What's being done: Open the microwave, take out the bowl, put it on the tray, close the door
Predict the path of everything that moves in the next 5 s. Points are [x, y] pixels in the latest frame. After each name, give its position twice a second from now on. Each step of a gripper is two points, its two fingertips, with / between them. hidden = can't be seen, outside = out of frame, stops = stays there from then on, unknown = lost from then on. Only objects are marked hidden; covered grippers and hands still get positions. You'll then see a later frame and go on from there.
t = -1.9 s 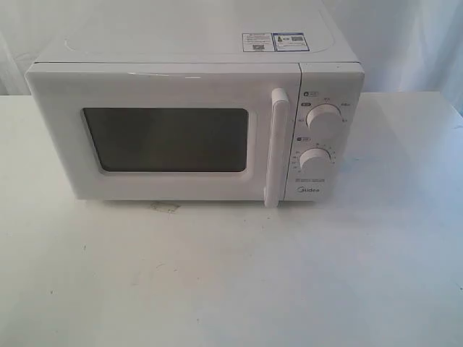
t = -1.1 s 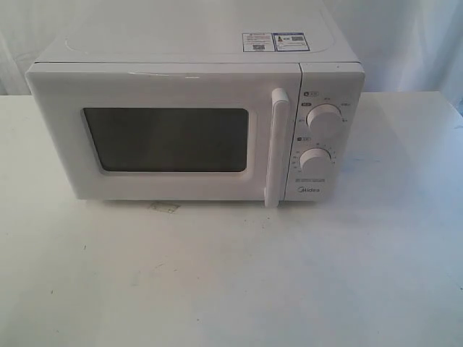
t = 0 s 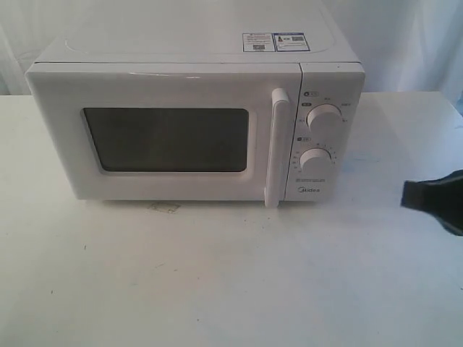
white microwave door: [167, 133] [167, 133] [167, 133] [167, 133] [167, 133] [167, 133] [167, 136] [166, 141] [165, 151] [163, 156] [162, 159]
robot's right gripper: [417, 194]/[417, 194] [286, 190]/[286, 190] [270, 174]/[283, 157] [264, 147]/[296, 114] [258, 148]/[288, 119] [248, 142]/[268, 123] [251, 137]/[265, 125] [246, 139]/[253, 133] [240, 173]/[244, 166] [235, 188]/[240, 181] [227, 220]/[246, 184]

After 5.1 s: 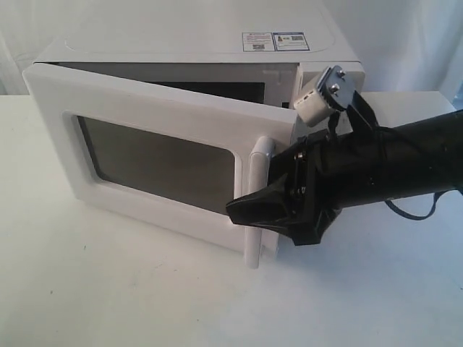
white microwave door: [163, 158] [127, 211] [41, 214] stops
robot's right gripper: [226, 219]/[247, 185] [247, 275]/[261, 235] [274, 204]/[296, 185] [230, 226]/[245, 208] [160, 289]/[180, 256] [189, 268]/[206, 234] [161, 212]/[163, 180] [192, 177]/[196, 149] [190, 171]/[195, 140] [193, 162]/[199, 132] [190, 161]/[195, 133]

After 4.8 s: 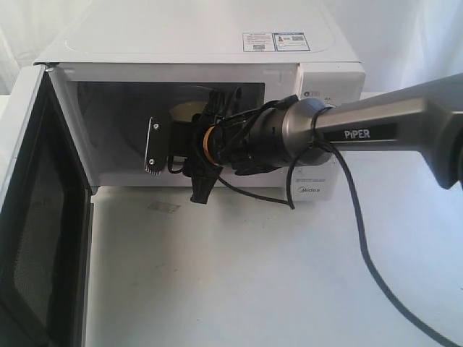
cream bowl: [203, 128] [206, 126] [197, 129] [188, 138] [249, 204] [332, 287] [342, 304] [346, 305] stops
robot's right gripper: [190, 162]/[196, 132] [193, 154]/[197, 137] [192, 149]/[193, 146] [164, 177]/[165, 174] [194, 198]/[196, 194] [323, 342]/[325, 338] outside [323, 343]/[325, 339] [315, 340]/[317, 336] [312, 339]/[319, 327] [307, 333]/[320, 309]

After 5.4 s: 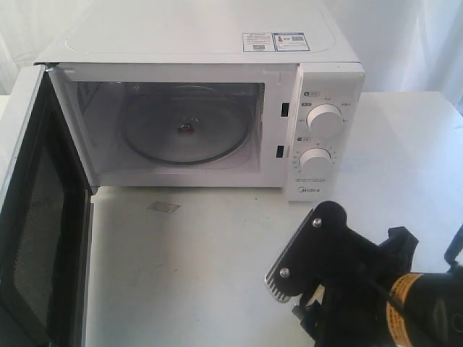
white microwave door: [42, 214] [42, 214] [42, 214] [42, 214] [42, 214] [42, 214] [42, 214] [87, 202] [150, 180] [163, 158] [166, 151]
robot's left gripper: outside outside outside outside outside outside outside outside outside [44, 129]/[47, 130] [45, 111]/[48, 112]
robot's right gripper: [300, 315]/[322, 281] [346, 208]/[372, 185] [433, 178]/[433, 177] [423, 190]/[423, 190] [414, 202]/[414, 202] [413, 203]/[413, 202] [410, 206]/[410, 206] [410, 206]/[410, 206] [411, 205]/[411, 205] [405, 216]/[405, 216] [387, 233]/[387, 233]

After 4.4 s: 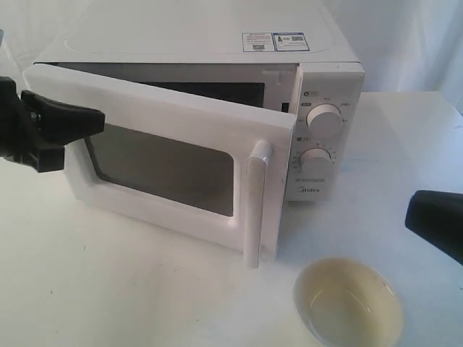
white microwave door: [163, 159] [166, 153] [168, 147] [169, 141] [169, 138] [169, 138] [169, 138] [169, 138] [169, 138] [169, 138] [168, 134]
robot's left gripper: [40, 135]/[43, 136] [46, 117]/[49, 118] [54, 112]/[57, 113] [63, 101]/[66, 102] [73, 91]/[75, 92] outside outside outside outside outside outside
robot's right gripper: [409, 209]/[409, 209] [389, 232]/[389, 232] [386, 228]/[386, 228] [386, 229]/[386, 229] [367, 241]/[367, 241] [175, 169]/[176, 169] [187, 137]/[187, 137] [201, 108]/[201, 108] [210, 106]/[210, 106] [221, 102]/[221, 102] [224, 93]/[224, 93]

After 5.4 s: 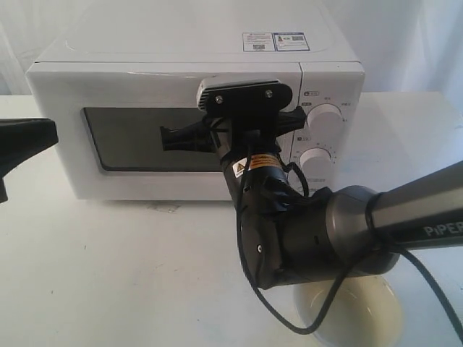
robot's right gripper: [221, 83]/[221, 83] [218, 85]/[218, 85] [215, 103]/[215, 103] [228, 108]/[228, 108] stops

